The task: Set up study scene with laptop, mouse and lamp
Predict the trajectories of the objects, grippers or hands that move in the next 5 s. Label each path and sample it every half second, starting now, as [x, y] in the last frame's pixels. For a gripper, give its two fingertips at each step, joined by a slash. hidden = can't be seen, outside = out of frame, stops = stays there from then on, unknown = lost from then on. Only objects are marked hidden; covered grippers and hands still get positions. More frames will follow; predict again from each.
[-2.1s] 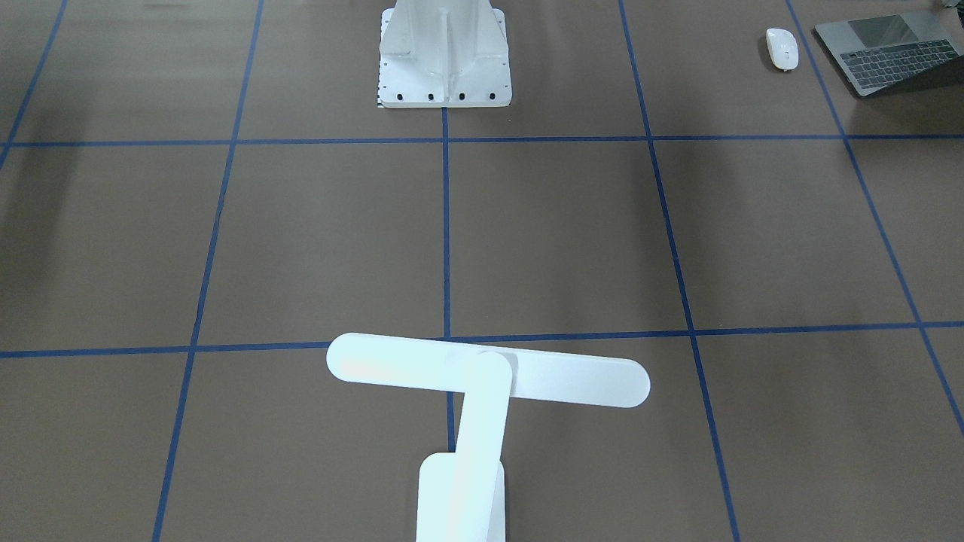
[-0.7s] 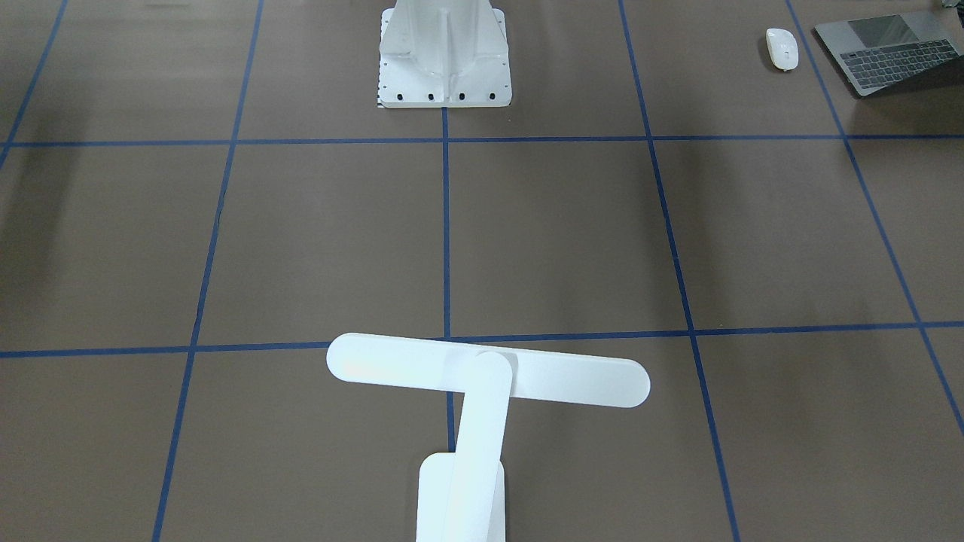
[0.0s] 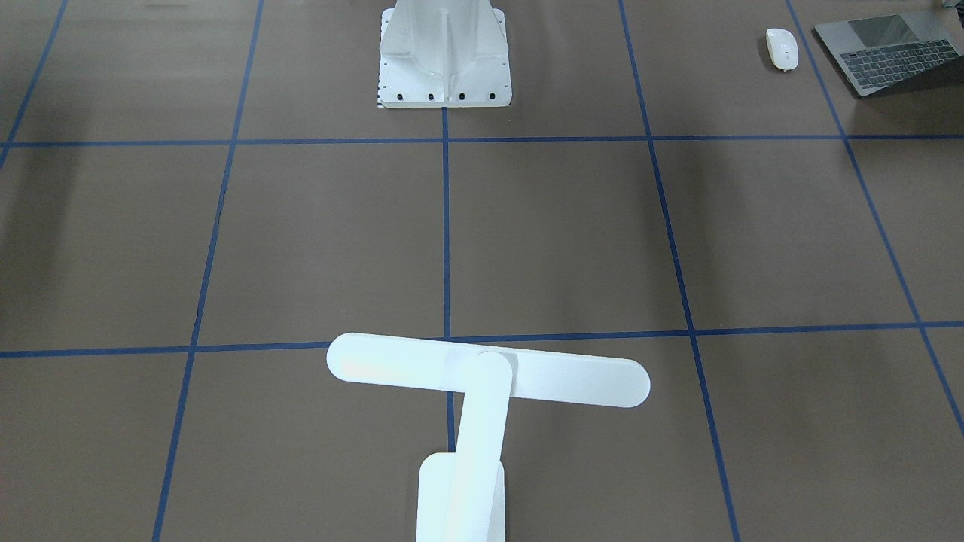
grey laptop: [895, 56] [895, 56] [895, 56] [895, 56] [895, 56] [895, 56] [895, 56] [896, 56] [901, 55] [906, 54] [915, 55]

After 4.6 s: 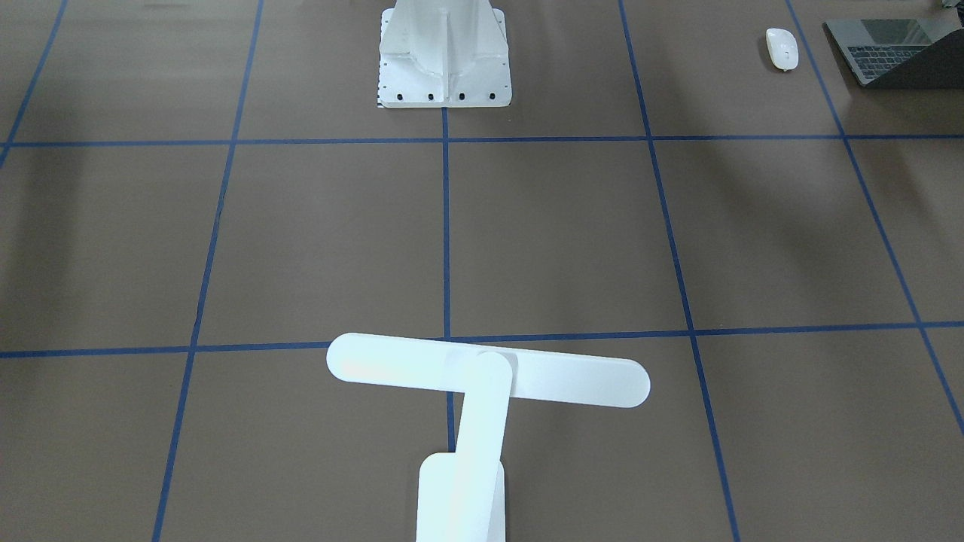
grey laptop: [907, 54] [917, 55] [926, 55] [924, 59] [884, 75] [843, 91] [786, 108] [712, 125] [638, 143] [591, 159] [581, 171]
robot's left gripper: outside outside outside outside outside outside [817, 86]/[817, 90] [702, 102]/[702, 106] [638, 129]/[638, 133] [624, 155]/[624, 159] [617, 179]/[617, 182]

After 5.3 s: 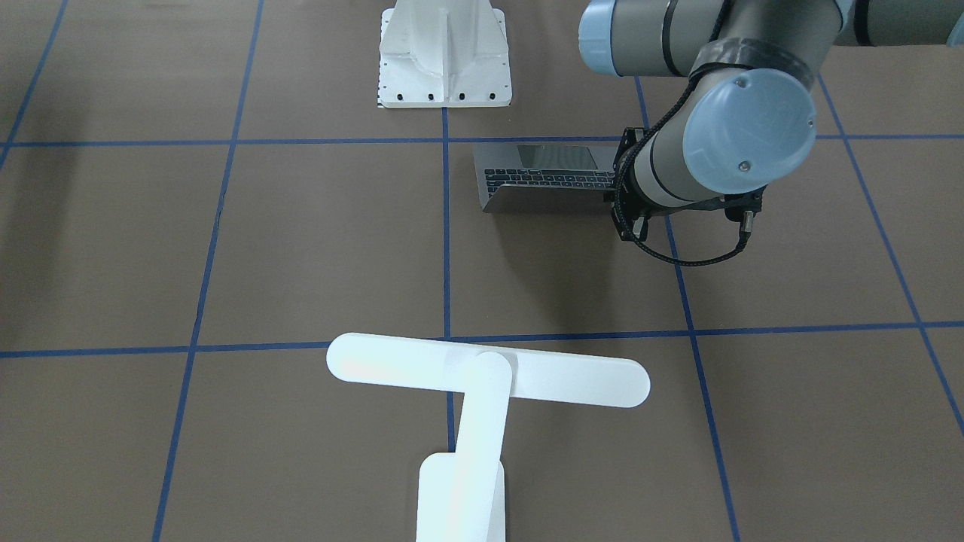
grey laptop: [575, 178] [560, 195] [558, 208] [558, 219] [558, 225] [559, 229] [560, 233] [562, 238] [564, 243] stops
robot's left gripper: [611, 194]/[611, 198] [604, 223]/[604, 227] [599, 245]/[599, 249] [599, 262]/[599, 265] [601, 269]/[601, 273] [598, 276]/[598, 280] [598, 279]/[597, 283] [596, 274]/[595, 291] [597, 253]/[595, 311] [639, 268]/[638, 333] [711, 261]/[701, 323]

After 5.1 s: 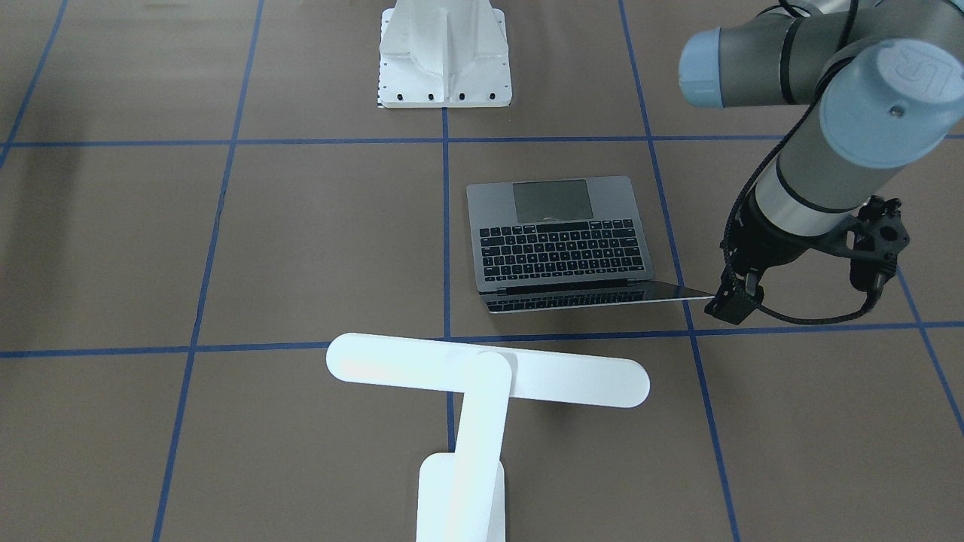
robot's left gripper: [725, 253]/[710, 312] [764, 233]/[726, 276] [806, 237]/[750, 261] [844, 241]/[780, 252] [846, 233]/[781, 240] [846, 225]/[780, 230] [847, 224]/[781, 229] [846, 220]/[780, 224] stops

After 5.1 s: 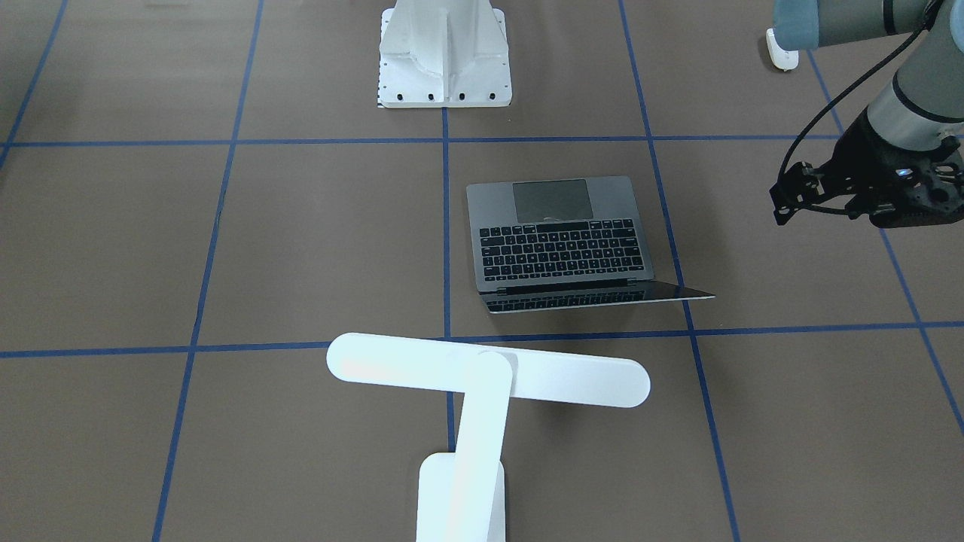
black mouse pad: hidden hidden hidden hidden hidden [7, 116] [67, 131] [127, 146] [187, 163] [251, 188] [315, 210]
robot's left gripper: [846, 215]/[780, 219] [847, 215]/[780, 219] [847, 214]/[781, 219] [849, 212]/[783, 217] [853, 205]/[788, 211] [861, 199]/[797, 206] [865, 194]/[803, 202] [868, 193]/[806, 203] [875, 188]/[814, 195] [882, 196]/[824, 202] [885, 200]/[828, 206]
robot's right gripper: outside outside outside outside outside outside [31, 141]/[31, 141] [139, 145]/[139, 145] [207, 154]/[207, 154] [274, 190]/[274, 190] [332, 210]/[331, 210]

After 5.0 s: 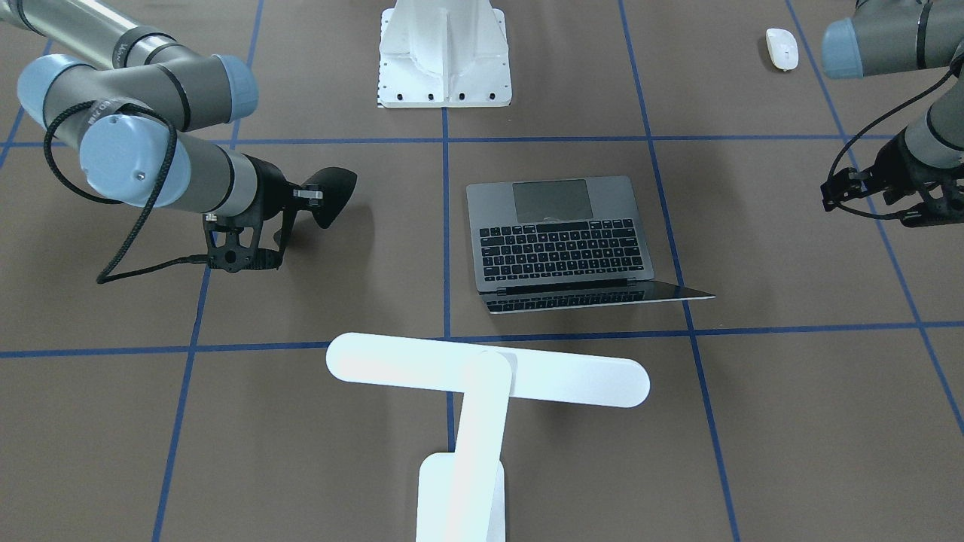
black mouse pad: [313, 209] [350, 221] [378, 231] [389, 237] stops
robot's right gripper: [330, 210]/[330, 210] [370, 224]/[370, 224] [397, 241]/[396, 241] [406, 260]/[405, 260] [418, 260]/[418, 260] [420, 260]/[420, 260] [414, 263]/[414, 263] [421, 262]/[412, 263] [444, 258]/[398, 260] [445, 271]/[395, 275] [440, 290]/[389, 294]

